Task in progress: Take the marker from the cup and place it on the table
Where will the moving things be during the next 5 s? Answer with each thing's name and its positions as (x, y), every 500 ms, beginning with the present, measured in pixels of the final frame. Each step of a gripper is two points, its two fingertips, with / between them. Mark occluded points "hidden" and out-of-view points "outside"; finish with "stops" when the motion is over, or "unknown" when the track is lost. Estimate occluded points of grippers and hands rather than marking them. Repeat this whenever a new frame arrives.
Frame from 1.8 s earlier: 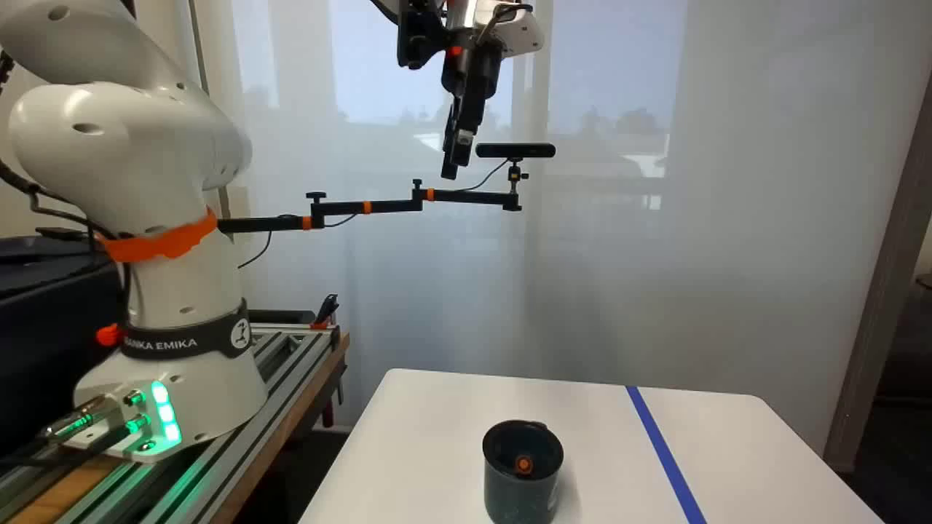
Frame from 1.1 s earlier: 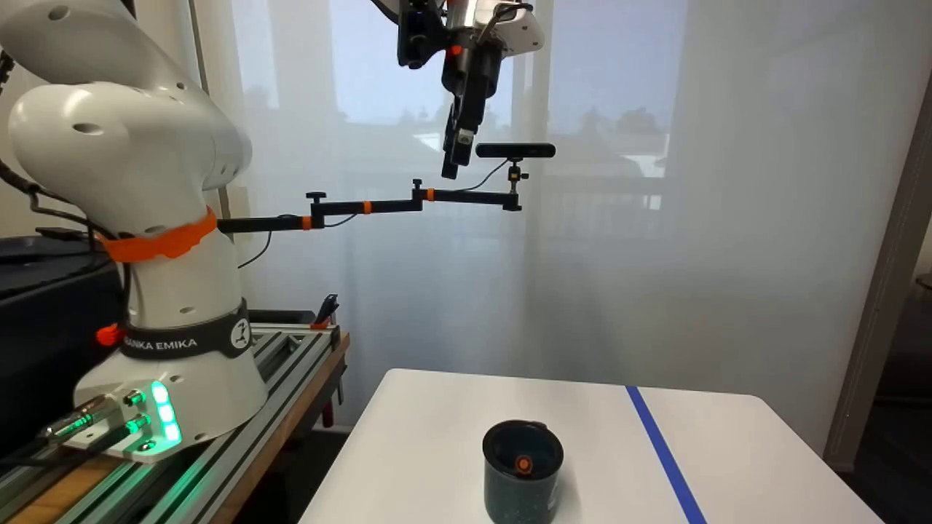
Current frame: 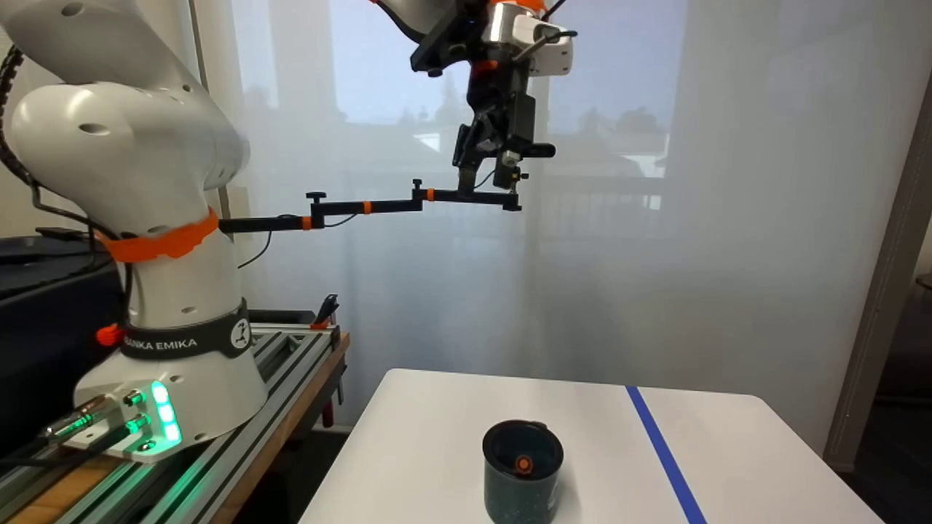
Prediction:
gripper: (503, 188)/(467, 198) (539, 297)/(483, 287) (544, 359)/(485, 342) (547, 370)/(487, 352) (550, 398)/(490, 377) (553, 423)/(493, 400) (560, 453)/(500, 425) (559, 462)/(499, 434) (562, 459)/(503, 432) (556, 464)/(508, 440) (547, 459)/(517, 445)

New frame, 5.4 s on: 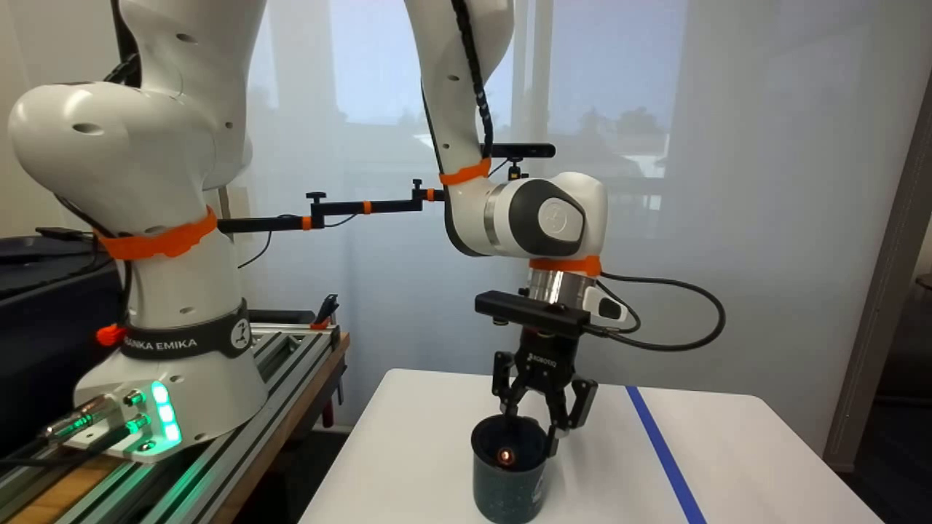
marker with orange cap: (507, 461) (507, 461) (506, 461) (504, 460) (504, 460) (505, 461) (512, 463) (506, 460) (512, 443) (534, 401) (579, 372)
gripper: (549, 454)/(509, 435) (539, 444)/(503, 427) (520, 445)/(488, 428) (515, 453)/(483, 435) (519, 454)/(487, 437) (536, 457)/(504, 440) (535, 469)/(505, 452) (521, 468)/(510, 462) (527, 458)/(515, 451) (536, 403)/(524, 399) (592, 375)/(577, 372)

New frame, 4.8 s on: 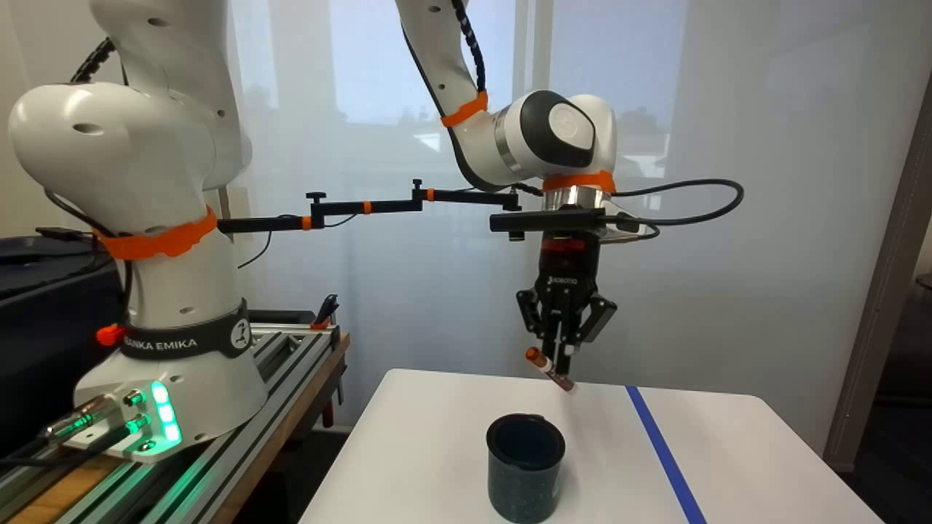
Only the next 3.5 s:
marker with orange cap: (550, 370) (604, 406) (625, 448) hidden hidden hidden hidden hidden
gripper: (563, 375)/(550, 371) (635, 404)/(618, 400) (629, 482)/(613, 474) outside outside (627, 485)/(559, 447) (511, 378)/(485, 358) (453, 346)/(448, 329)

